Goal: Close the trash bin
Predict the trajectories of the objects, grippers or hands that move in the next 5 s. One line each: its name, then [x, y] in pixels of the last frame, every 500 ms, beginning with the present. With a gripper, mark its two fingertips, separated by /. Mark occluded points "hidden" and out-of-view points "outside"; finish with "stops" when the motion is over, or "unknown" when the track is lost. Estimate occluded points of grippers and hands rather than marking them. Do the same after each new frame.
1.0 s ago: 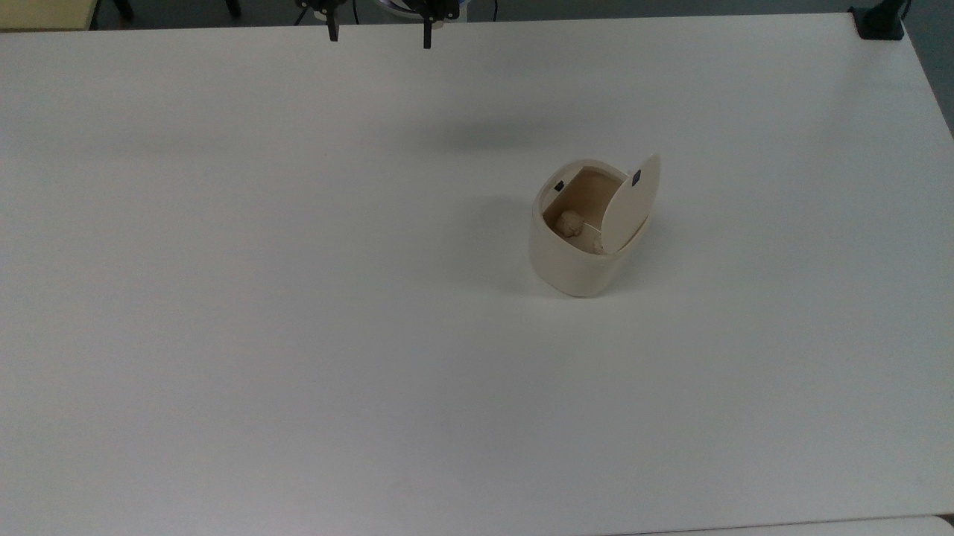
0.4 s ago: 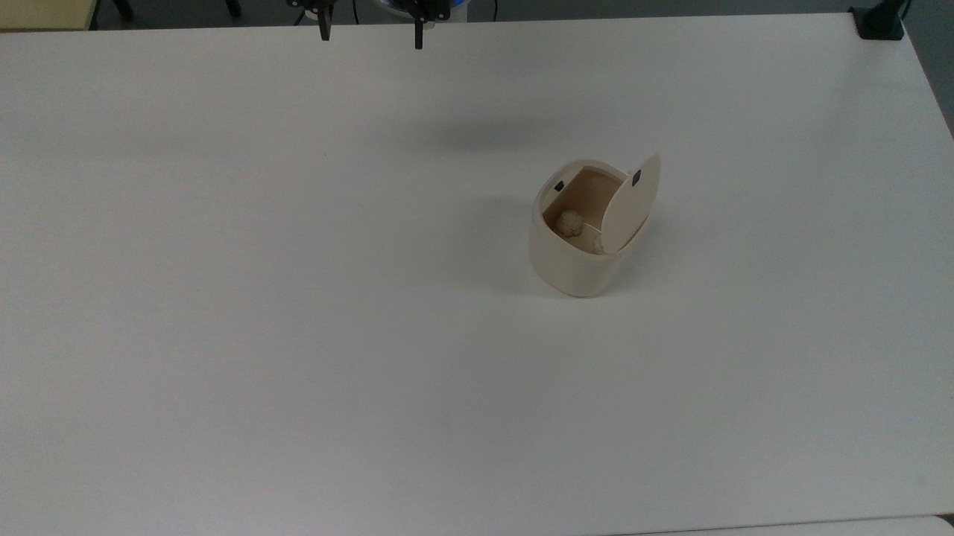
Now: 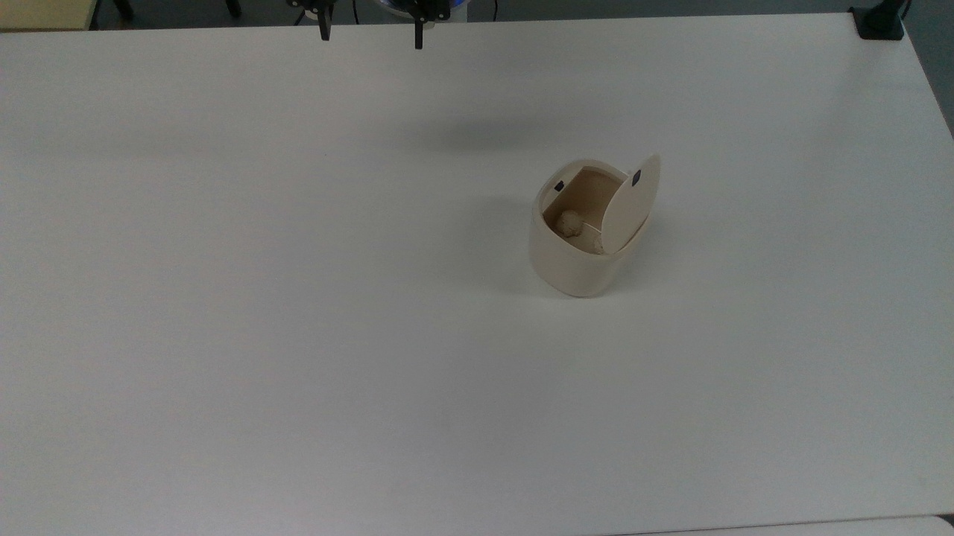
gripper: [334, 36]/[417, 44] [337, 38]/[414, 46] [369, 49]/[383, 51] [373, 50]/[380, 51] [400, 69]/[406, 69] [469, 97]/[476, 97] [565, 161]/[571, 160] [626, 175]/[632, 173] [657, 187]/[663, 185] [646, 203]/[649, 201] [618, 184]/[619, 184]

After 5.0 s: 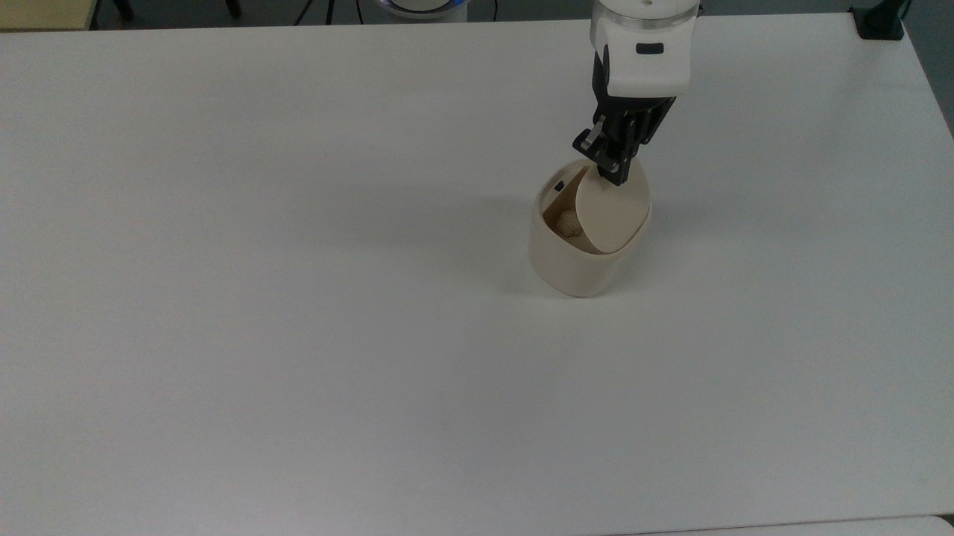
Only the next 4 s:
beige trash bin lid: [613, 204] [602, 203] [595, 206] stops
gripper: [617, 184]/[618, 184] [596, 180]/[597, 180] [573, 193]/[574, 193] [567, 200]/[568, 199] [546, 179]/[546, 179] [443, 95]/[445, 95] [390, 51]/[399, 52] [351, 39]/[416, 46] [329, 27]/[410, 40]

